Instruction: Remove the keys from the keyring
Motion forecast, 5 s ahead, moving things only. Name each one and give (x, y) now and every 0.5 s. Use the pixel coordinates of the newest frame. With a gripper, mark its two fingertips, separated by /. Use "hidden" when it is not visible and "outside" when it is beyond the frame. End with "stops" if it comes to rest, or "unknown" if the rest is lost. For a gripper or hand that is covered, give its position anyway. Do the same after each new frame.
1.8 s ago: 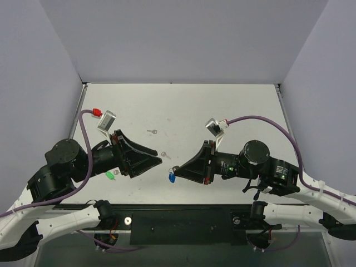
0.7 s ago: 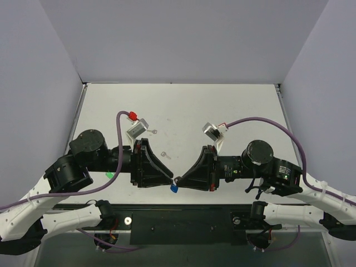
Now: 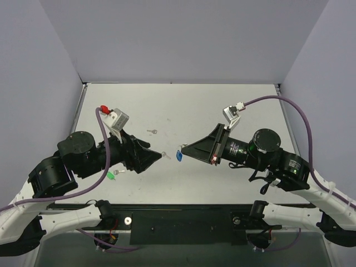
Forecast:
blue key tag with ring: (179, 155) (172, 158) (180, 167) (189, 178) (189, 183) (190, 188) (191, 192) (192, 192) (195, 191) (195, 186) (195, 183)
silver key: (186, 146) (179, 149) (187, 159) (196, 169) (196, 174) (196, 179) (199, 181) (202, 181) (203, 181) (204, 173) (204, 169)
robot's left gripper: (150, 145)/(161, 154) (150, 139)/(160, 153) (158, 154)/(162, 168) (168, 169)/(167, 181) (184, 177)/(183, 184) (189, 179)/(188, 184) (192, 185)/(192, 185) (193, 185)/(193, 185) (194, 184)/(194, 184) (193, 177)/(193, 177) (192, 175)/(192, 175)
robot's right gripper: (182, 149)/(182, 150) (173, 152)/(173, 153) (178, 159)/(178, 159) (195, 180)/(195, 180) (194, 184)/(194, 183) (193, 185)/(193, 184) (194, 185)/(193, 184) (197, 186)/(196, 179) (197, 185)/(196, 177) (197, 177)/(196, 170) (198, 173)/(197, 168)

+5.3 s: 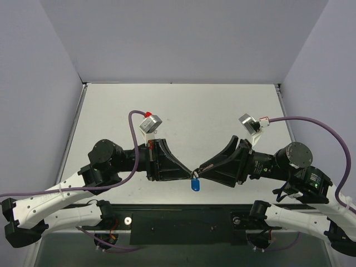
silver key: (204, 169) (201, 172) (200, 175) (200, 180) (200, 182) (201, 182) (201, 179) (200, 174) stops
robot's left gripper: (192, 175)/(192, 175) (192, 175)/(192, 175) (193, 175)/(193, 175) (195, 181)/(195, 181) (195, 182)/(195, 182) (196, 183)/(196, 183) (196, 179)/(196, 179) (194, 174)/(194, 174) stops
robot's right gripper: (199, 172)/(199, 166) (196, 167)/(196, 166) (197, 168)/(197, 167) (194, 178)/(194, 177) (194, 178)/(194, 177) (196, 178)/(196, 177) (196, 173)/(196, 173) (197, 167)/(197, 166) (192, 167)/(194, 164) (191, 167)/(193, 165) (190, 169)/(192, 167)

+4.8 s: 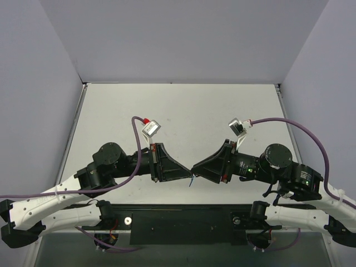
blue key tag with ring: (191, 181) (192, 180) (193, 174) (196, 162) (202, 157) (203, 155) (199, 151) hidden (192, 151) (172, 146) (161, 145)
silver key: (198, 174) (198, 172) (199, 166) (203, 154) (207, 148) (208, 145) (204, 143) hidden hidden hidden hidden
robot's left gripper: (192, 173)/(192, 173) (191, 172)/(191, 172) (194, 168)/(194, 168) (197, 152)/(197, 152) (201, 147)/(201, 147) (202, 145)/(202, 145) (197, 141)/(197, 141) (198, 139)/(198, 139) (188, 142)/(188, 142) (171, 141)/(171, 141) (160, 137)/(160, 137)
robot's right gripper: (191, 169)/(192, 166) (193, 170)/(194, 168) (194, 167)/(194, 167) (198, 151)/(198, 151) (203, 146)/(203, 146) (204, 145)/(204, 145) (199, 144)/(199, 144) (174, 199)/(174, 198) (194, 197)/(194, 196) (205, 181)/(205, 181) (205, 177)/(205, 177)

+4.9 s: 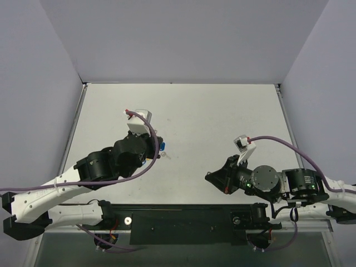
blue key tag with ring: (162, 146) (155, 144) (147, 149) (141, 156) stops
robot's left gripper: (161, 138)/(161, 138) (153, 136)/(153, 136) (142, 137)/(142, 137) (121, 131)/(137, 128) (110, 146)/(127, 143) (106, 154)/(123, 151) stops
robot's right gripper: (205, 177)/(206, 176) (199, 182)/(200, 181) (195, 186)/(196, 186) (197, 184)/(198, 184) (194, 166)/(195, 166) (182, 155)/(183, 155) (169, 145)/(170, 145) (156, 142)/(158, 141) (148, 139)/(167, 135) (171, 141)/(191, 137) (198, 139)/(221, 136)

